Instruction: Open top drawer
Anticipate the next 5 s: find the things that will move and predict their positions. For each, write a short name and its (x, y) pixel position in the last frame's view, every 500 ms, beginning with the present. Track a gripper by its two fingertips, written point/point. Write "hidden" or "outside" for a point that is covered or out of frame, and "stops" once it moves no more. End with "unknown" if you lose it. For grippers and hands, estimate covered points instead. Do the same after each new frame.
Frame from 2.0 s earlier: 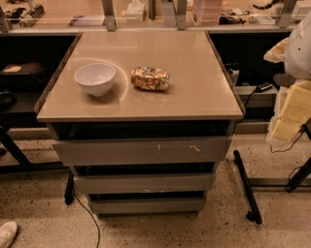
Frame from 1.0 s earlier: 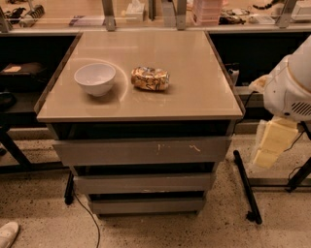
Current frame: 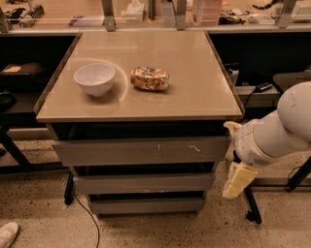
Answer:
gray top drawer: (142, 144) (142, 144) (142, 144) (142, 144) (142, 144) (142, 144) (142, 144) (142, 144) (142, 144) (142, 146) (142, 152)
robot gripper with yellow fingers: (224, 124)/(226, 196) (218, 125)/(218, 194) (215, 125)/(214, 192) (210, 123)/(207, 186) (203, 121)/(201, 181) (198, 123)/(198, 181) (193, 124)/(196, 181) (194, 124)/(196, 177) (192, 124)/(194, 170) (191, 135)/(191, 159) (197, 149)/(196, 166)

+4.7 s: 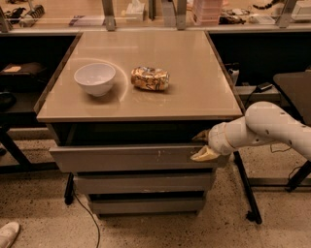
gray top drawer: (142, 148) (142, 155) (142, 157) (142, 157) (142, 156) (142, 156) (142, 157) (142, 160) (142, 162) (142, 165) (142, 166)
robot gripper with yellow fingers: (192, 139)/(191, 158) (200, 154)/(199, 170) (202, 159)/(201, 173) (202, 159)/(201, 173) (201, 152)/(203, 186) (200, 147)/(203, 197) (200, 154)/(200, 189) (199, 165)/(200, 182) (201, 170)/(202, 186) (203, 175)/(204, 192) (204, 177)/(205, 194)

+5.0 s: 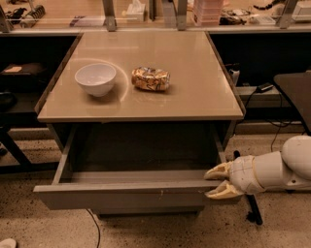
gray top drawer: (142, 166) (142, 166) (142, 168) (141, 171) (141, 173) (141, 176) (141, 177) (141, 177) (141, 178) (141, 180) (141, 182)
robot gripper with yellow fingers: (204, 177)/(205, 194) (204, 176)/(206, 194) (207, 180)/(209, 197) (211, 184)/(214, 202) (214, 189)/(217, 207) (216, 194)/(219, 212) (216, 196)/(220, 214) (217, 196)/(220, 215) (218, 198)/(221, 220) (220, 201)/(224, 222) (224, 207)/(228, 223)

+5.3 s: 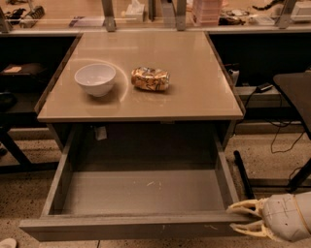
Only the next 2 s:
robot gripper with yellow fingers: (227, 210)/(230, 225) (227, 211)/(230, 225) (227, 206)/(236, 231) (228, 199)/(245, 239) (228, 191)/(254, 246)

